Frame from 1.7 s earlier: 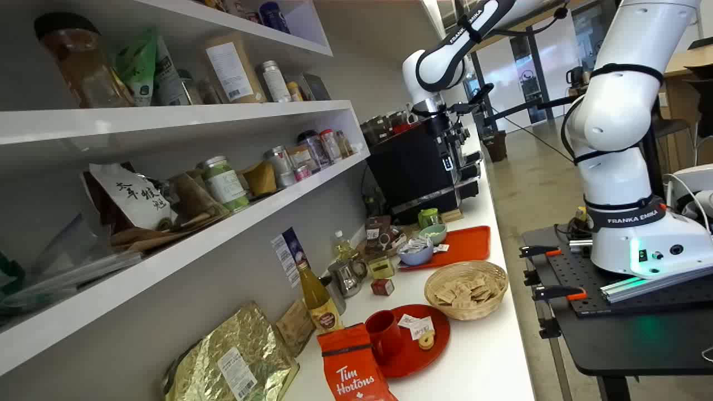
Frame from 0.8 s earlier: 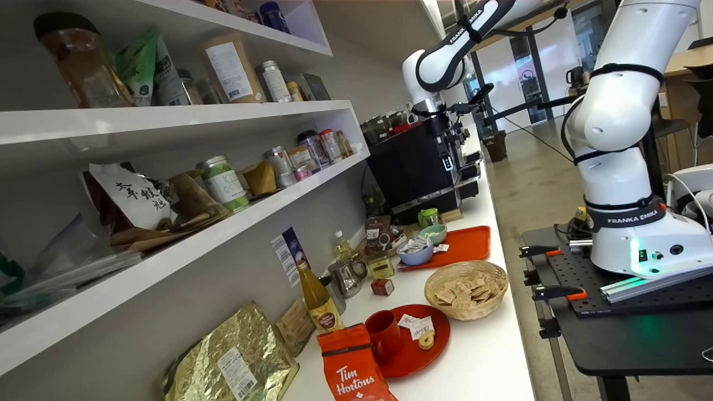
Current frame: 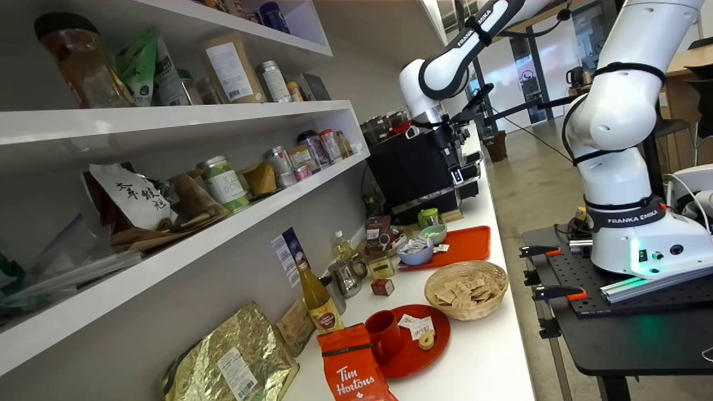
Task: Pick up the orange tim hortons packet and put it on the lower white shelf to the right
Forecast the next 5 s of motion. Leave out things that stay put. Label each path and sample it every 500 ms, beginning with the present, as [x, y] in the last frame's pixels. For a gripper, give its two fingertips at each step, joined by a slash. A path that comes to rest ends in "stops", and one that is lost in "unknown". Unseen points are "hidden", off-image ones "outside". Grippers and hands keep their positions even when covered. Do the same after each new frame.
orange Tim Hortons packet: [358, 381] [358, 381] [358, 381] [358, 381] [358, 381] [358, 381] [358, 381] [358, 381] [357, 380] [364, 374] [370, 329]
gripper: [455, 179]/[459, 184] [454, 201]/[465, 209] [472, 238]/[490, 253] [468, 286]/[481, 308] [428, 323]/[435, 345] [400, 331]/[409, 353] [385, 355]/[394, 380] [375, 367]/[384, 392] [363, 377]/[367, 388] [369, 383]/[369, 383] [382, 333]/[383, 334]

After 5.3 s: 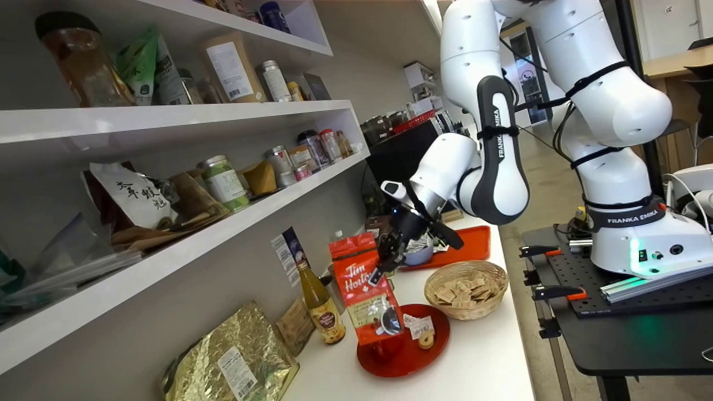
orange Tim Hortons packet: [367, 288] [370, 243] [373, 198] [368, 169] [357, 153] [347, 139] [334, 139] stops
gripper: [370, 286]/[370, 287] [367, 225]/[367, 226] [372, 185]/[372, 185] [363, 161]/[363, 161] [351, 143]/[351, 143] [341, 129]/[341, 129] [329, 126]/[328, 126] [323, 135]/[323, 135] [328, 139]/[324, 140] [344, 134]/[333, 137] [361, 120]/[349, 124]

